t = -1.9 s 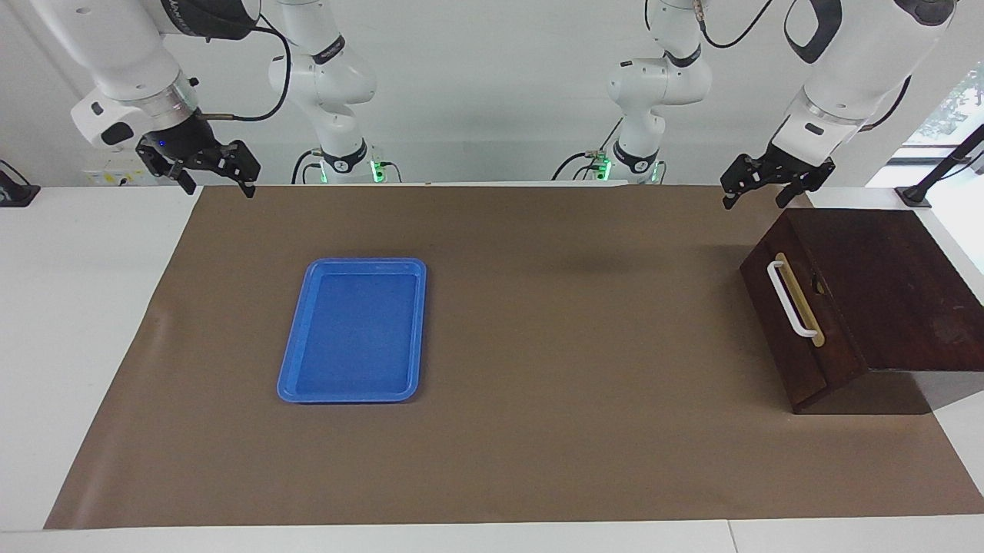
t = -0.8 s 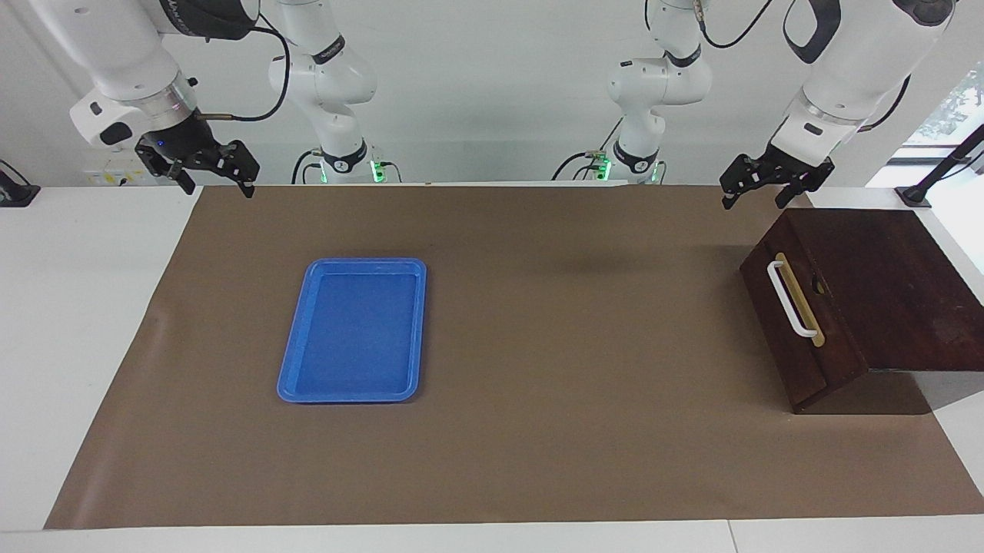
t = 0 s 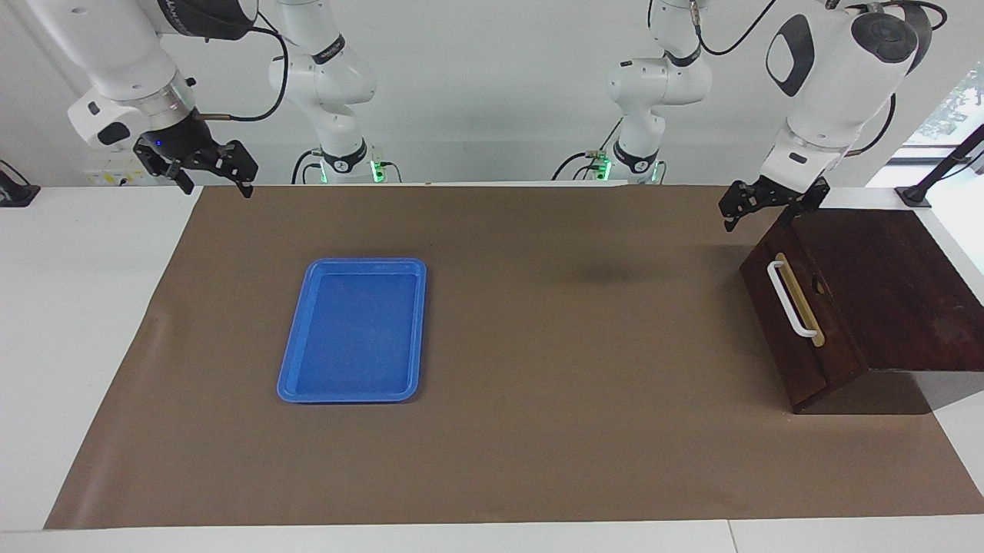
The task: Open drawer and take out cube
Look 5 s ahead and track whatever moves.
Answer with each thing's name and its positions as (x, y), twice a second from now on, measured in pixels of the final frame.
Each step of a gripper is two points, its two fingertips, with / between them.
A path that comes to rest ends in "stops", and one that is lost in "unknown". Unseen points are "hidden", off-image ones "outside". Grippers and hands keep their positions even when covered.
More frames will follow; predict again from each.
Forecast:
wooden drawer with white handle: (841, 301) (841, 301) (841, 301) (841, 301) (841, 301) (841, 301) (827, 301) (799, 302) (784, 303) stops
yellow cube: hidden hidden hidden hidden hidden hidden (812, 290) (786, 290) (772, 290) stops
robot's left gripper: (729, 223)/(778, 220) (739, 266)/(791, 260) (739, 296)/(791, 291) (758, 298)/(808, 292) (754, 302)/(805, 296) (743, 305)/(793, 300) (728, 306)/(777, 303) (698, 304)/(747, 304) (679, 302)/(727, 303) (686, 294)/(737, 294) (699, 270)/(753, 263)

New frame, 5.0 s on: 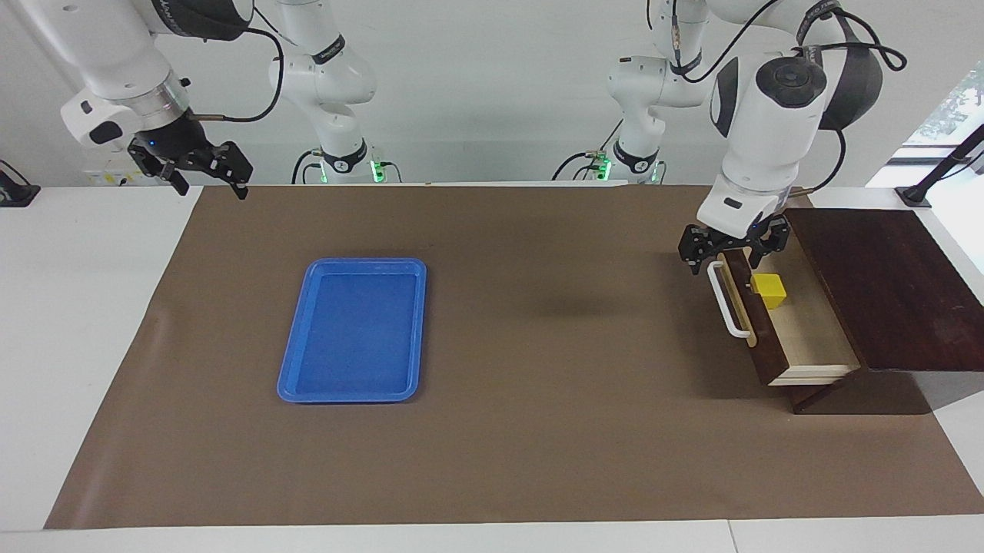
yellow cube: (769, 290) (769, 290) (769, 290) (769, 290) (769, 290) (769, 290) (769, 290) (774, 286) (758, 272) (678, 261) (655, 262)
robot's left gripper: (696, 270)/(750, 266) (768, 282)/(792, 251) (820, 284)/(809, 244) (807, 294)/(790, 254) (796, 303)/(780, 264) (787, 307)/(771, 269) (780, 302)/(770, 279) (785, 301)/(774, 279) (815, 272)/(803, 248) (704, 273)/(694, 248) (667, 273)/(656, 249)
robot's right gripper: (186, 191)/(242, 195) (187, 191)/(242, 195) (187, 191)/(242, 195) (176, 191)/(231, 195) (173, 194)/(229, 196) (171, 198)/(227, 201) (175, 200)/(231, 202) (206, 202)/(256, 211) (287, 216)/(325, 234) (361, 228)/(389, 253) (432, 246)/(450, 276)

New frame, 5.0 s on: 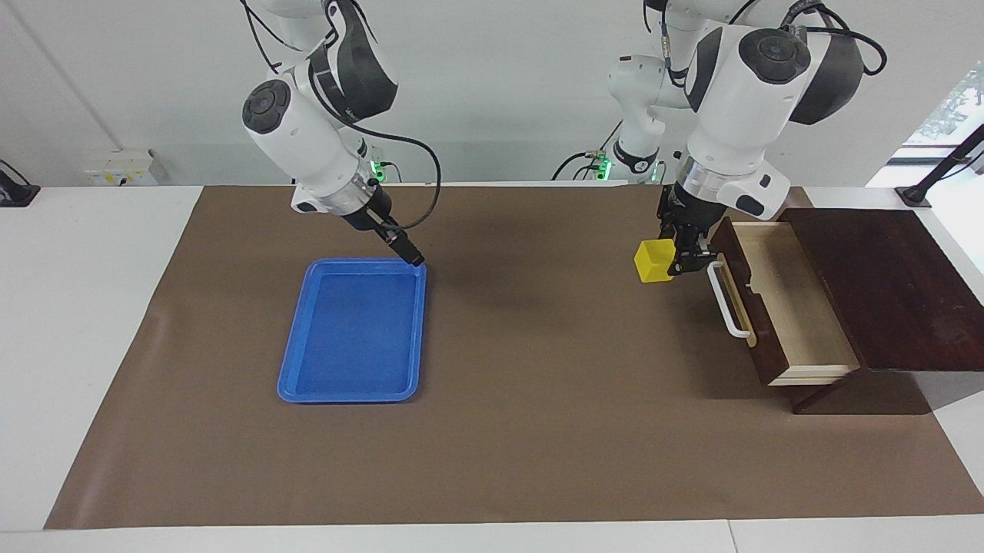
yellow cube: (657, 261) (640, 271) (635, 272) stops
robot's left gripper: (669, 273)/(657, 248) (662, 281)/(650, 257) (656, 282)/(644, 259) stops
robot's right gripper: (423, 244)/(442, 274) (491, 250)/(501, 283) (543, 248)/(552, 284) (568, 260)/(577, 299) (576, 252)/(584, 293) (588, 254)/(598, 295) (597, 249)/(609, 291) (605, 243)/(618, 284) (605, 243)/(619, 284) (605, 252)/(618, 293) (612, 248)/(626, 289)

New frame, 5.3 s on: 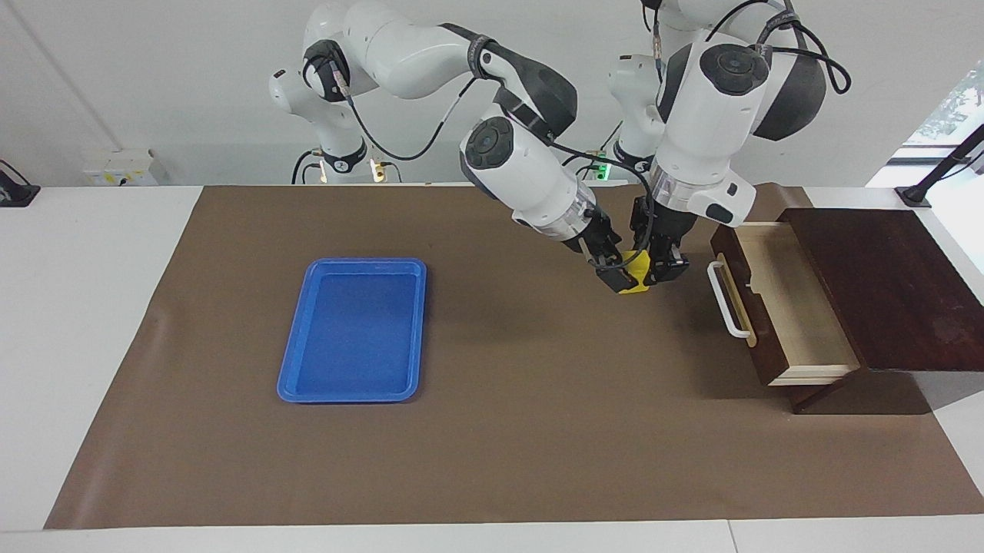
yellow cube: (630, 272) (630, 270) (629, 266) (629, 266) (630, 265) (632, 266) (600, 284) (495, 310) (395, 330) (377, 333) (382, 350)
robot's left gripper: (651, 281)/(639, 258) (648, 277)/(637, 253) (647, 275)/(636, 251) (647, 275)/(636, 251) (649, 277)/(637, 250) (661, 281)/(642, 239) (704, 285)/(688, 243) (739, 288)/(729, 246) (733, 289)/(728, 249) (720, 289)/(715, 251) (717, 291)/(710, 254)
robot's right gripper: (618, 244)/(633, 284) (623, 251)/(634, 280) (623, 255)/(633, 279) (623, 255)/(633, 279) (624, 254)/(633, 278) (624, 254)/(633, 279) (581, 279)/(586, 307) (470, 306)/(466, 337) (385, 324)/(381, 353) (376, 318)/(375, 344) (383, 340)/(382, 366)

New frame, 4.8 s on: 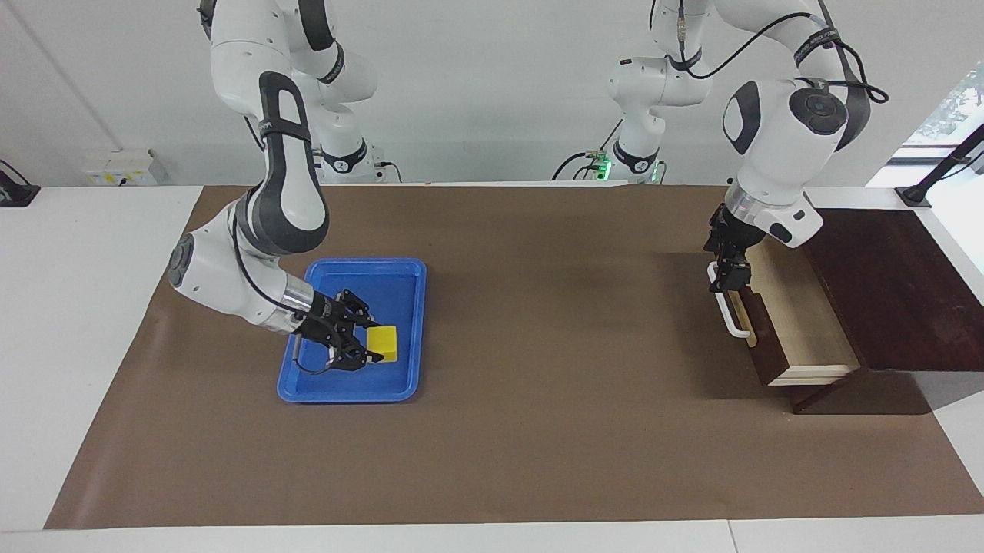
wooden drawer with white handle: (781, 303) (781, 303) (781, 303) (782, 302) (788, 300) (834, 300) stops
robot's left gripper: (717, 288)/(711, 250) (718, 293)/(712, 256) (725, 300)/(717, 263) (744, 303)/(735, 266) (751, 303)/(742, 266) (805, 300)/(792, 263) (808, 299)/(794, 263) (810, 299)/(796, 263) (808, 292)/(797, 255) (762, 271)/(768, 236) (741, 235)/(776, 214)
robot's right gripper: (382, 331)/(381, 357) (383, 346)/(382, 371) (385, 344)/(384, 369) (387, 342)/(387, 365) (386, 333)/(385, 368) (384, 330)/(384, 369) (375, 313)/(375, 354) (329, 262)/(344, 295) (253, 223)/(296, 233) (207, 199)/(265, 195) (199, 197)/(256, 194)

